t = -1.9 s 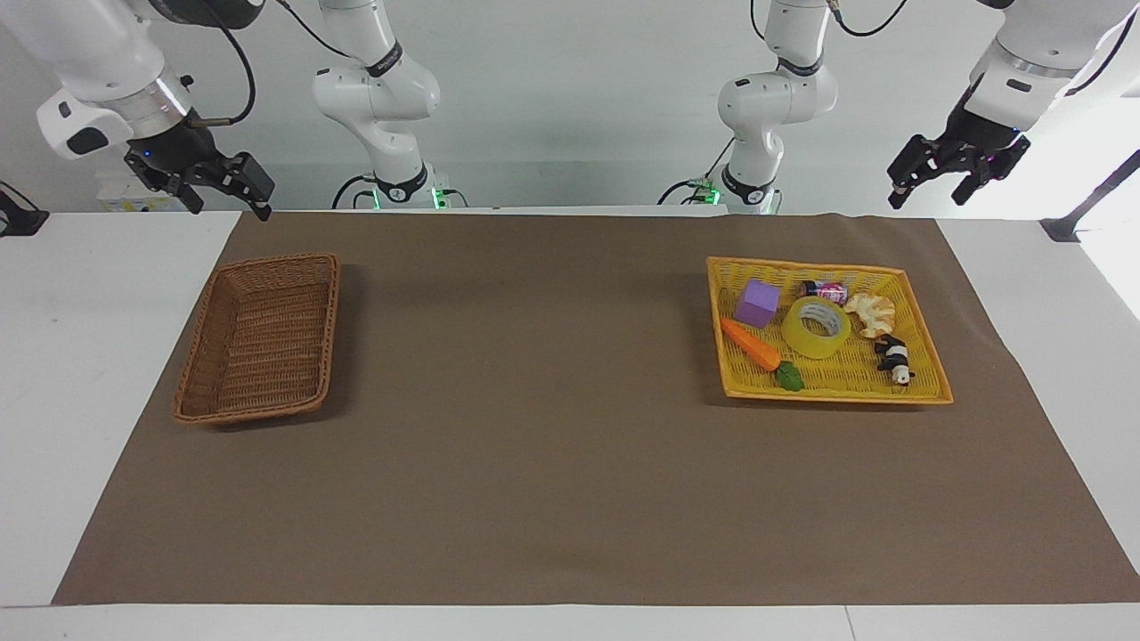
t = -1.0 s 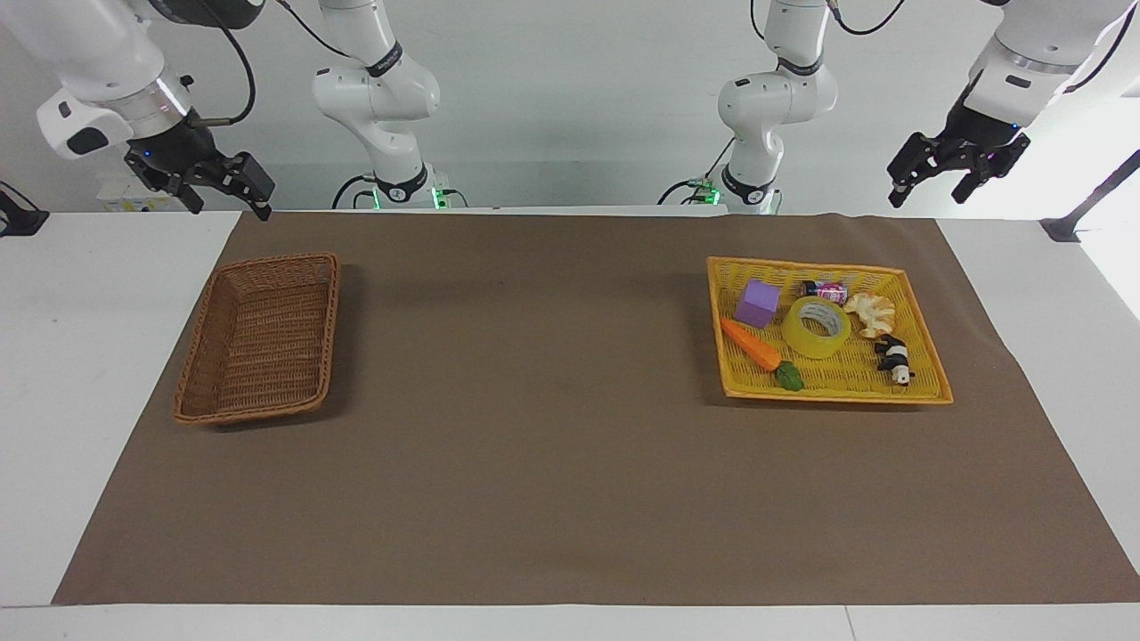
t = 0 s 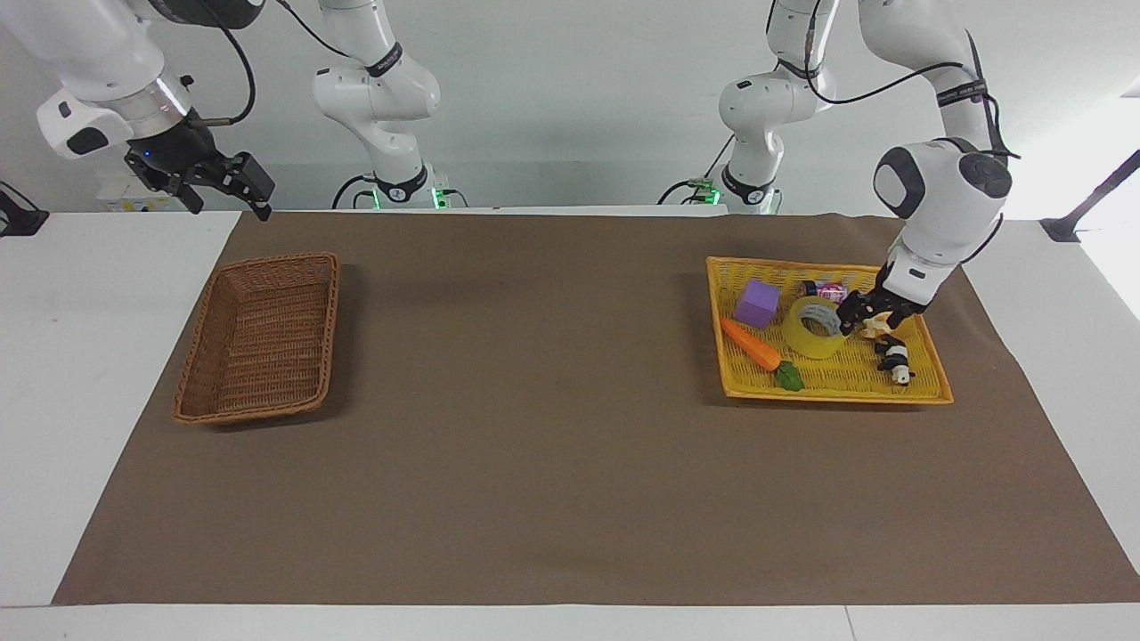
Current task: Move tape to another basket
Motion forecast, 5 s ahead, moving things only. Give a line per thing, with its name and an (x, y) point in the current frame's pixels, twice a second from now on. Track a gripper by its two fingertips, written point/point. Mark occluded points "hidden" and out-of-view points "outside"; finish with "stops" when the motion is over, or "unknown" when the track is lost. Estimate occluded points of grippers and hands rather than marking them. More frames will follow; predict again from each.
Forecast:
yellow tape roll: (816, 326) (816, 326) (816, 326) (816, 326) (816, 326) (814, 327) (830, 324) (791, 320) (664, 309) (639, 309) (633, 306)
robot's left gripper: (849, 331)/(892, 325) (834, 338)/(875, 333) (830, 337)/(871, 334) (815, 331)/(855, 328) (813, 330)/(852, 328) (807, 330)/(844, 328) (841, 335)/(851, 334) (819, 329)/(831, 330) (664, 321)/(676, 323) (658, 322)/(669, 324) (651, 319)/(662, 321)
robot's right gripper: (200, 208)/(264, 215) (200, 208)/(264, 215) (200, 208)/(264, 215) (200, 208)/(264, 215) (200, 208)/(264, 215) (200, 208)/(264, 215) (200, 208)/(264, 215) (200, 208)/(264, 215) (200, 208)/(264, 215) (201, 208)/(264, 215) (293, 223)/(351, 207)

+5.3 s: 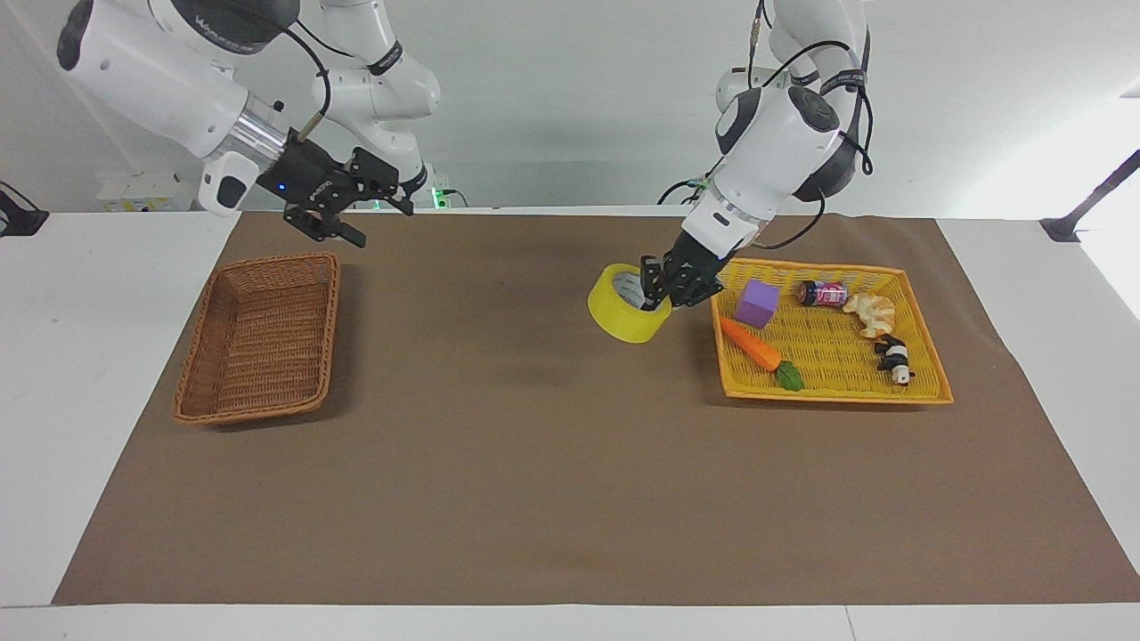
yellow tape roll: (629, 303) (613, 285) (611, 283) (611, 283) (609, 281) (609, 281) (607, 282) (572, 289) (438, 298) (302, 286) (280, 297)
robot's left gripper: (645, 315)/(656, 317) (630, 300)/(641, 303) (627, 298)/(638, 301) (627, 297)/(638, 301) (627, 296)/(638, 299) (627, 295)/(638, 299) (632, 260)/(665, 271) (689, 246)/(739, 259) (822, 263)/(874, 270) (858, 266)/(911, 268) (902, 261)/(952, 257)
robot's right gripper: (381, 246)/(422, 215) (518, 293)/(553, 258) (548, 292)/(583, 257) (572, 289)/(608, 256) (580, 288)/(606, 264) (584, 286)/(604, 268) (582, 287)/(602, 269) (560, 296)/(579, 278) (415, 304)/(426, 288) (279, 288)/(287, 275) (260, 304)/(271, 291)

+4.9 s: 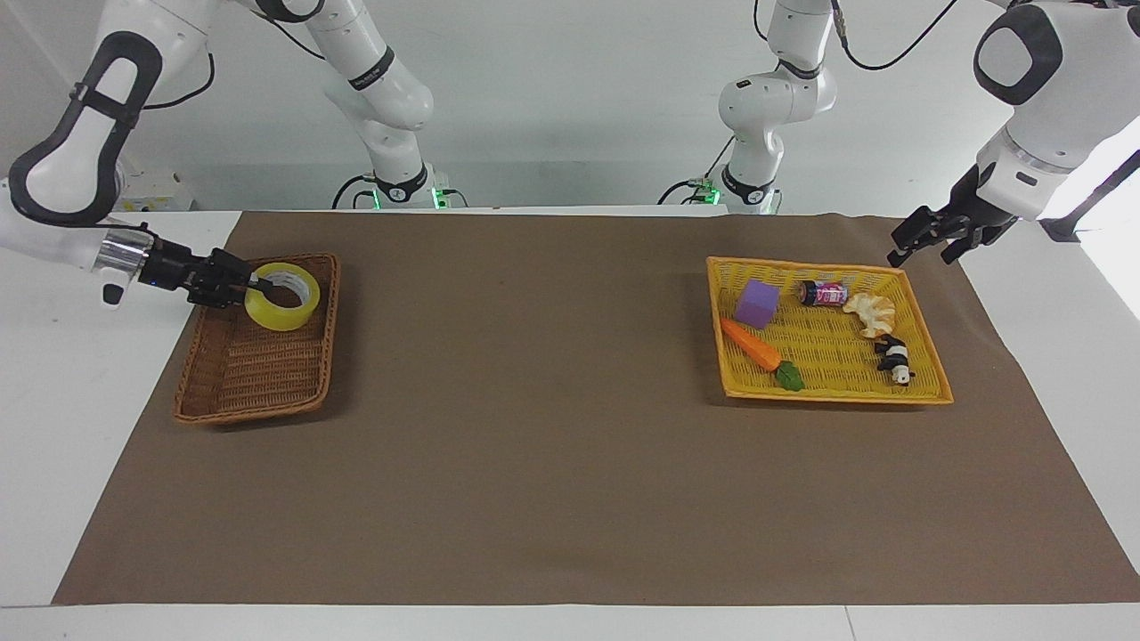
yellow tape roll: (281, 296) (276, 305) (279, 310) (279, 313) (276, 317) (273, 322) stops
robot's left gripper: (895, 262)/(945, 259) (900, 256)/(954, 251) (873, 255)/(930, 254) (891, 255)/(947, 252) (897, 255)/(954, 251) (890, 253)/(947, 249) (889, 252)/(945, 248) (888, 250)/(945, 247) (888, 237)/(945, 234) stops
robot's right gripper: (262, 302)/(272, 289) (255, 311)/(266, 297) (260, 316)/(271, 302) (261, 319)/(273, 305) (253, 325)/(274, 301) (240, 329)/(266, 303) (224, 320)/(263, 291) (219, 274)/(275, 259) (190, 223)/(251, 225) (199, 222)/(262, 226) (198, 223)/(261, 227)

